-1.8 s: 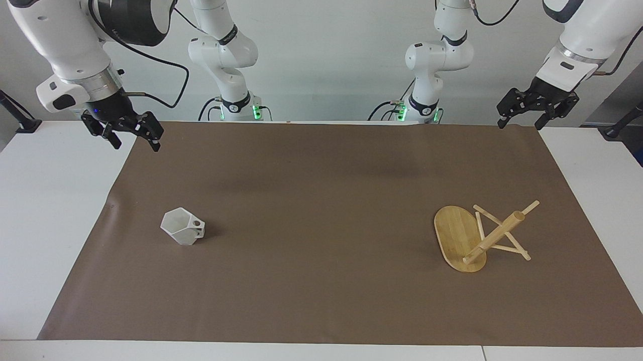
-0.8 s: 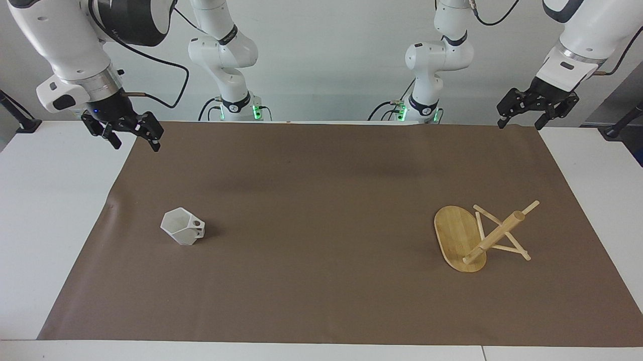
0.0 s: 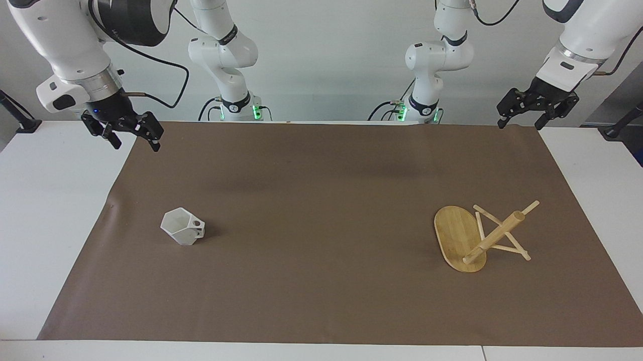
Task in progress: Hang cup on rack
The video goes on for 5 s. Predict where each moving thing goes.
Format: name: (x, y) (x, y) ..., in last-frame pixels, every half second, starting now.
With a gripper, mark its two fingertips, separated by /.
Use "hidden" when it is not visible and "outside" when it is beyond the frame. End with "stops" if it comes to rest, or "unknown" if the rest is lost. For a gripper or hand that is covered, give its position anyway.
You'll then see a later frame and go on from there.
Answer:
robot's right gripper: (119, 147)/(156, 149) (119, 147)/(156, 149) (117, 158)/(153, 161) (127, 184)/(162, 186) (141, 211)/(173, 211) (144, 218)/(176, 217) (147, 221)/(178, 220) (152, 222)/(176, 222) (162, 223)/(167, 223) (164, 223)/(166, 223) (170, 204)/(171, 204)

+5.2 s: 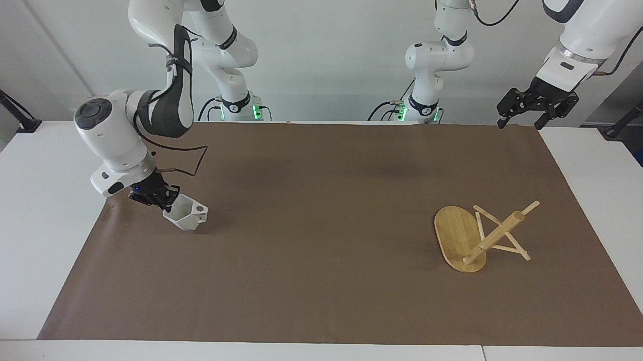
white hexagonal cup: (186, 212) (245, 165) (329, 137) (361, 134) (405, 138) stops
robot's left gripper: (502, 125)/(537, 126) (491, 126)/(523, 124) (451, 133)/(468, 122) (436, 144)/(432, 125) (427, 163)/(418, 140) (441, 172)/(426, 147) (435, 170)/(419, 145) stops
robot's right gripper: (175, 193)/(176, 193) (231, 157)/(233, 156) (310, 135)/(311, 135) (361, 139)/(362, 139) (384, 138)/(385, 138) stops

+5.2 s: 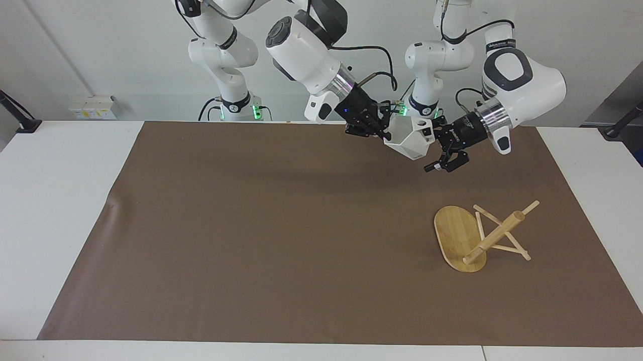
white hexagonal cup: (410, 137) (410, 137) (410, 137) (411, 138) (412, 138) (412, 139) (412, 139) (416, 140) (426, 151) (435, 164) (437, 177)
robot's left gripper: (427, 169)/(414, 144) (432, 167)/(420, 142) (438, 167)/(423, 141) (432, 167)/(417, 141) (429, 165)/(414, 139) (422, 164)/(409, 140) (419, 162)/(408, 142) (425, 164)/(413, 144) (434, 169)/(422, 149) (450, 185)/(433, 166) (447, 199)/(427, 182)
robot's right gripper: (388, 139)/(389, 139) (388, 139)/(389, 139) (388, 139)/(389, 139) (390, 140)/(391, 139) (390, 140)/(391, 139) (390, 140)/(391, 140) (389, 142)/(390, 141) (385, 143)/(397, 137) (376, 144)/(402, 132) (373, 145)/(403, 130) (355, 160)/(386, 144)

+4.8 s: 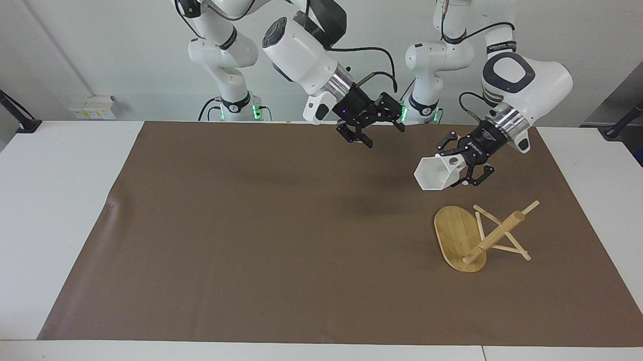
white hexagonal cup: (439, 171) (433, 190) (443, 200) (449, 212) (451, 213) (455, 218) (459, 218) (465, 220) stops
robot's left gripper: (448, 194)/(428, 177) (452, 203)/(430, 188) (462, 210)/(439, 197) (465, 217)/(441, 205) (468, 219)/(444, 207) (471, 221)/(447, 210) (474, 222)/(450, 211) (477, 223)/(452, 213) stops
robot's right gripper: (366, 152)/(396, 135) (319, 177)/(351, 164) (239, 201)/(272, 193) (183, 198)/(217, 192) (145, 189)/(182, 184) (130, 179)/(169, 175) (134, 165)/(171, 162) (139, 147)/(175, 143) (139, 134)/(176, 130) (135, 136)/(172, 132) (137, 135)/(173, 135)

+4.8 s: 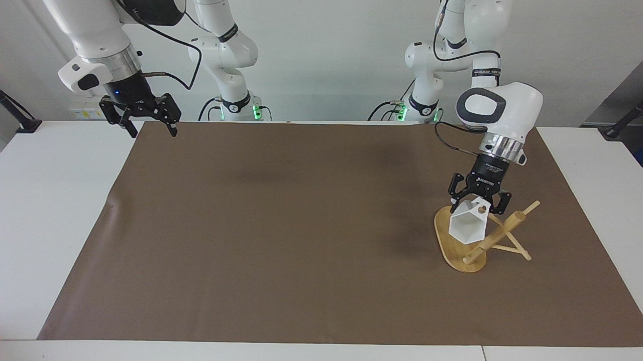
white hexagonal cup: (469, 221) (470, 221) (474, 222) (478, 231) stops
robot's left gripper: (480, 223)/(455, 213) (480, 223)/(455, 213) (483, 223)/(458, 214) (487, 223)/(458, 212) (493, 223)/(461, 211) (491, 217)/(459, 199) (479, 194)/(458, 174) (485, 179)/(491, 163) (487, 167)/(513, 160) (491, 154)/(522, 151) (490, 147)/(523, 144)

